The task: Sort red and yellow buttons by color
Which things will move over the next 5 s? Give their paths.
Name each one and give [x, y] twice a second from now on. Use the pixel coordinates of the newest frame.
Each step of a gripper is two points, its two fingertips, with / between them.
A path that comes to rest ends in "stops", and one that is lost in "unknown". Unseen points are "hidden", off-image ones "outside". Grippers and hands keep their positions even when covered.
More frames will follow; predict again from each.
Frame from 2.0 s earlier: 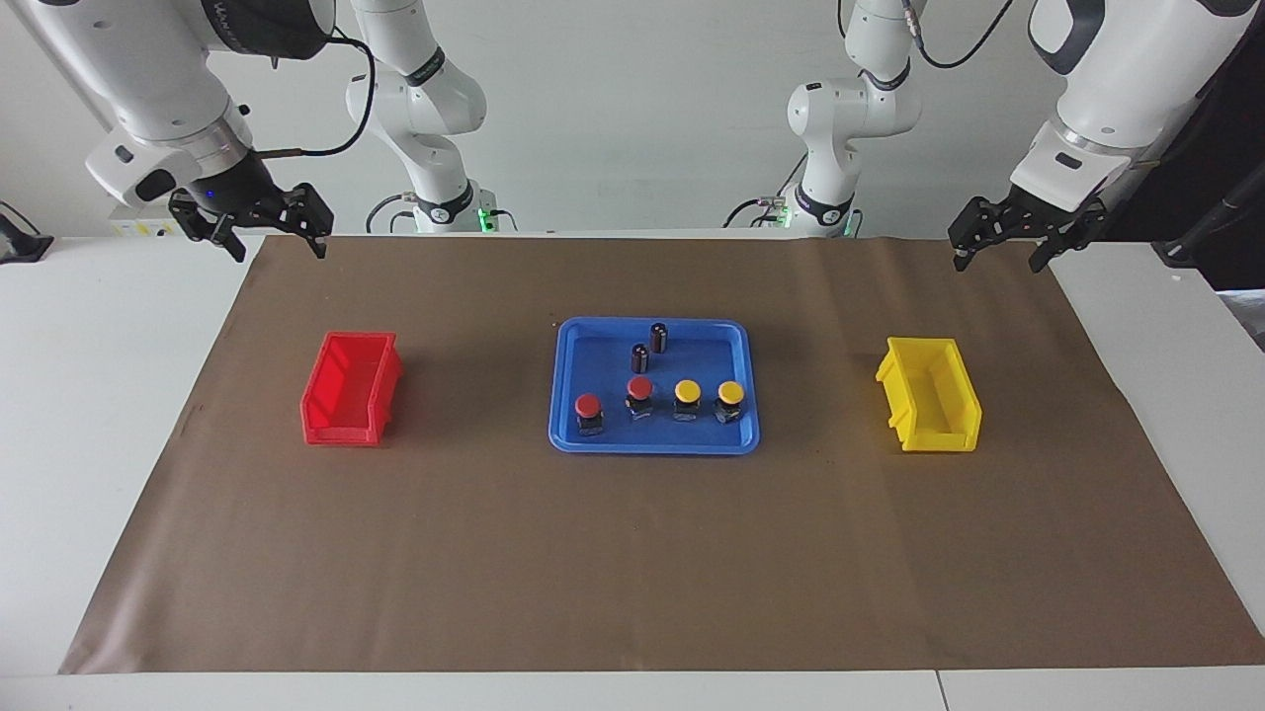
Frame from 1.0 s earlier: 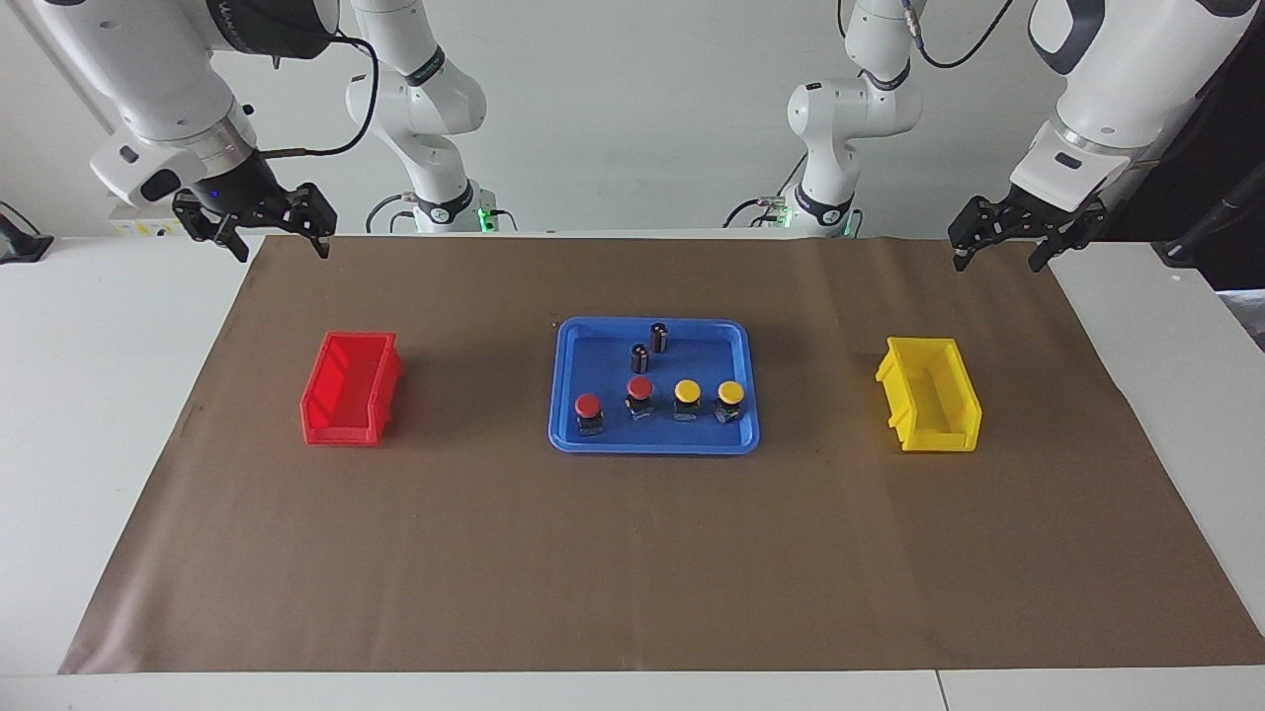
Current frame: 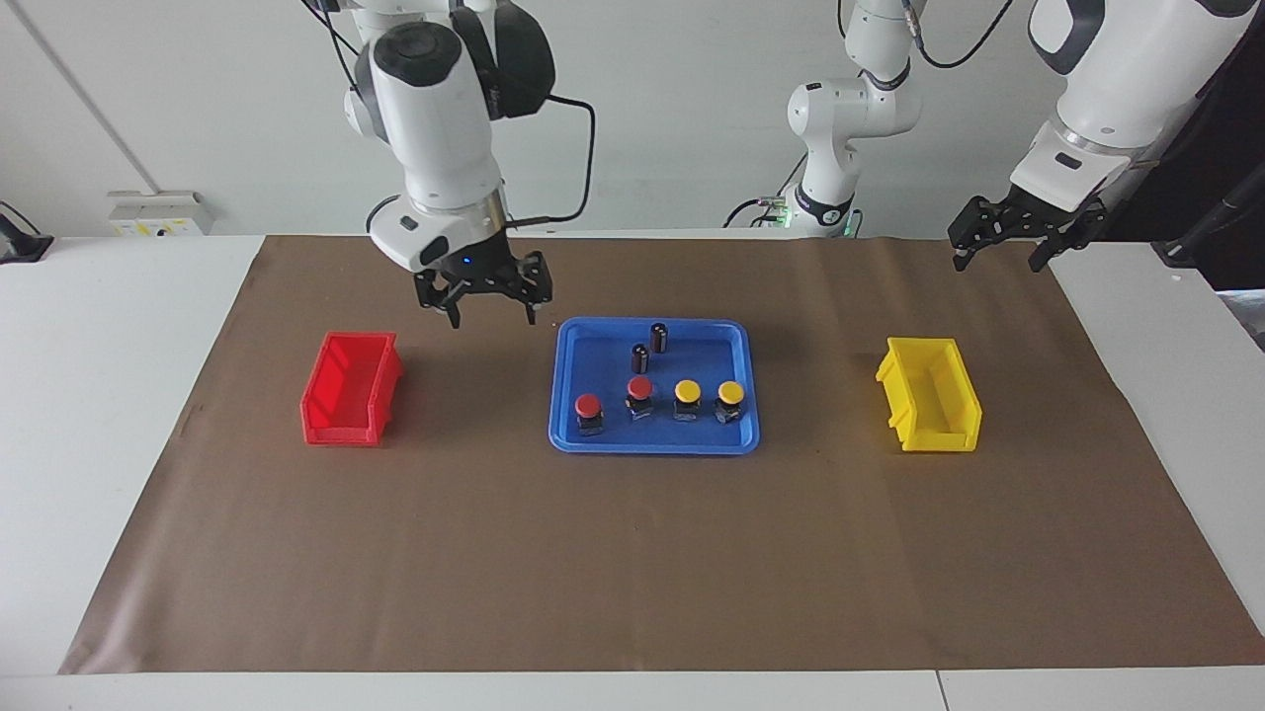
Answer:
red push button: [587, 413] [587, 413] [587, 413] [585, 410] [570, 402] [350, 346] [350, 356] [345, 360] [347, 365] stops
yellow push button: [729, 401] [729, 401] [729, 401] [729, 401] [729, 401] [729, 401] [729, 401] [729, 401] [728, 403] [779, 361] [933, 356]
robot's left gripper: [963, 265]/[1034, 265] [963, 265]/[1034, 265] [963, 265]/[1034, 265] [963, 265]/[1034, 265] [962, 265]/[1032, 266] [806, 326]/[856, 321] [711, 386]/[749, 380] [712, 394]/[748, 388] [717, 398]/[740, 394] [769, 354]/[794, 349] [935, 343]/[961, 343]
robot's right gripper: [458, 323]/[528, 320] [546, 393]/[607, 392] [562, 404]/[615, 401] [567, 410]/[608, 408] [564, 399]/[589, 398] [334, 343]/[363, 336] [331, 351]/[357, 343] [330, 359]/[355, 352] [332, 363]/[357, 357] [329, 367]/[363, 358] [322, 346]/[385, 331]

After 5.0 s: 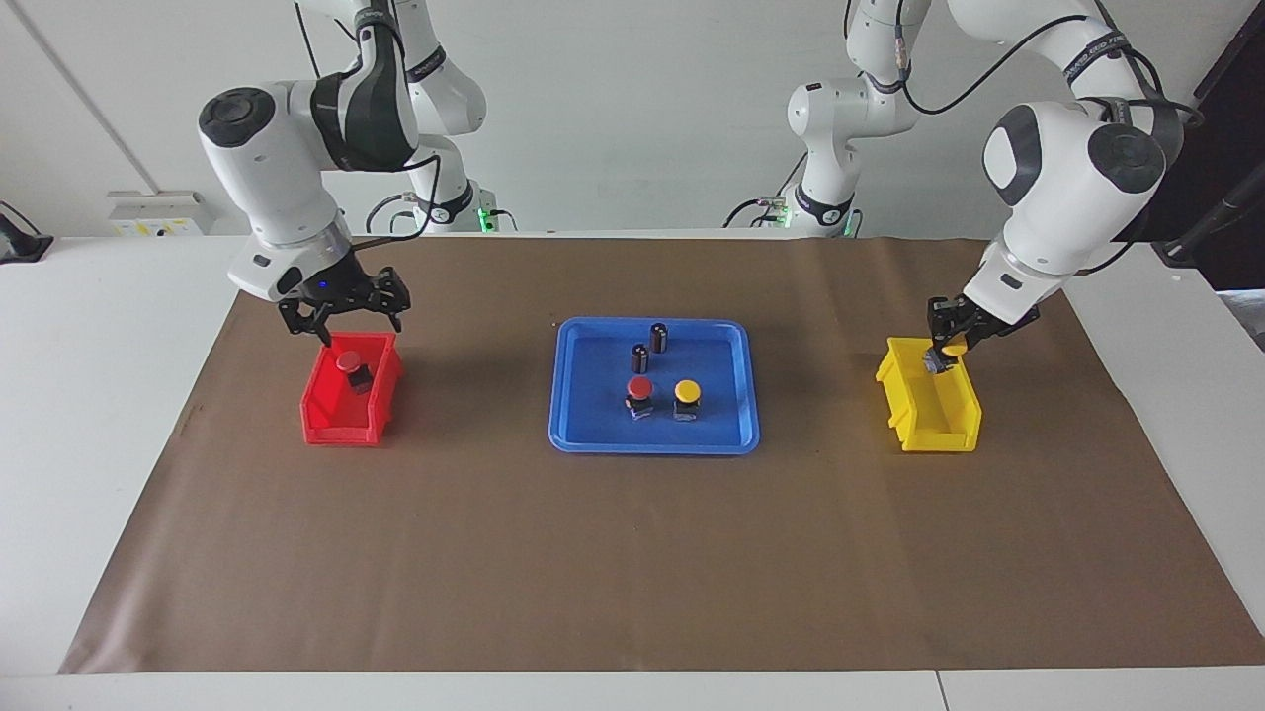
red push button: [638, 397] [638, 397] [638, 397] [638, 397] [626, 395] [534, 383] [330, 373] [337, 381] [345, 388] [358, 393] [358, 393]
yellow push button: [945, 355] [936, 360] [925, 371] stops
yellow push button: [686, 399] [686, 399] [686, 399] [686, 399] [686, 399] [686, 399] [686, 399] [686, 399] [686, 399] [694, 400] [844, 365]
robot's left gripper: [939, 345]/[965, 344] [931, 351]/[954, 351] [916, 364]/[939, 364] [910, 365]/[952, 365] [967, 304]/[1032, 305] [957, 290]/[1028, 291] [724, 383]/[781, 379] [669, 391]/[723, 385] [665, 394]/[716, 389] [682, 400]/[705, 396] [846, 357]/[873, 353]
robot's right gripper: [330, 344]/[394, 329] [544, 341]/[607, 336] [613, 378]/[669, 377] [614, 387]/[659, 386] [622, 391]/[646, 391] [504, 363]/[531, 360] [309, 371]/[336, 363] [316, 382]/[343, 374] [327, 389]/[353, 382] [288, 376]/[350, 358] [229, 285]/[304, 269]

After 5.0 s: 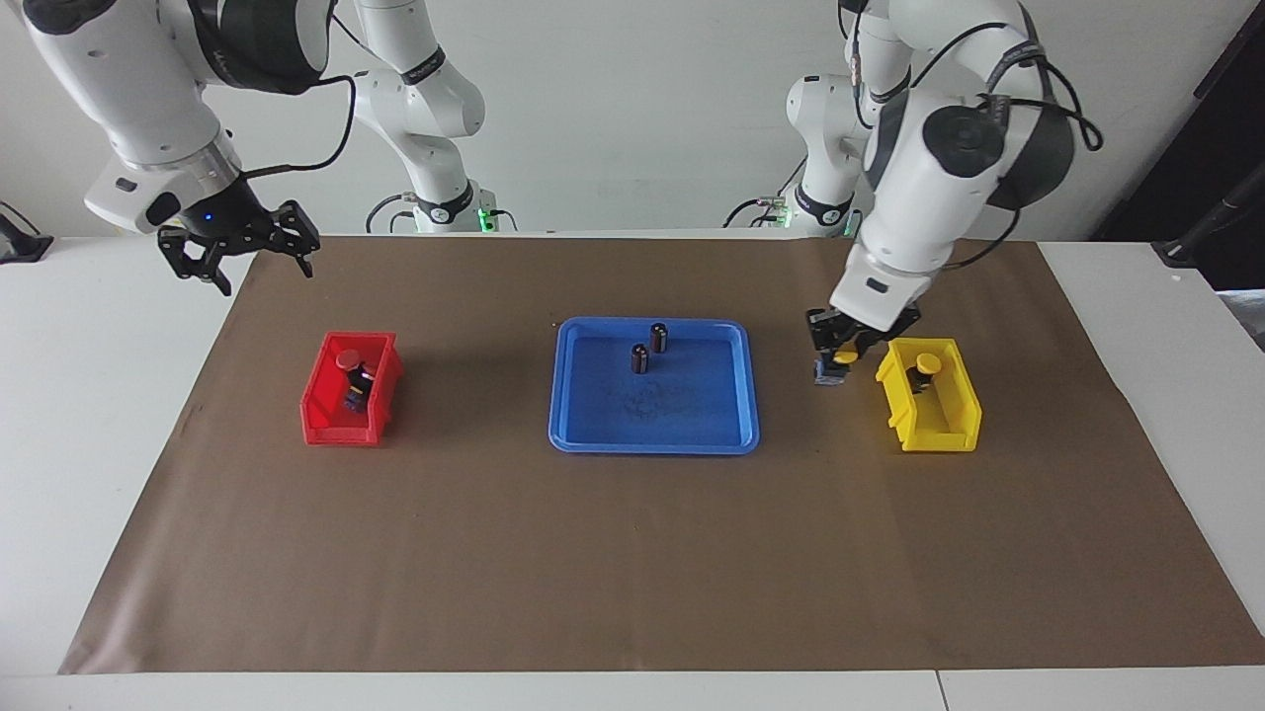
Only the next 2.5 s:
yellow push button: [836, 365] [926, 378] [951, 395] [940, 406] stops
robot's left gripper: [829, 358]/[855, 354] [968, 374]/[994, 373] [943, 387]/[968, 386] [933, 401]/[956, 399] [939, 401]/[975, 399] [969, 319]/[1034, 317]
robot's right gripper: [230, 289]/[305, 273] [212, 252]/[288, 246] [223, 259]/[297, 254] stops

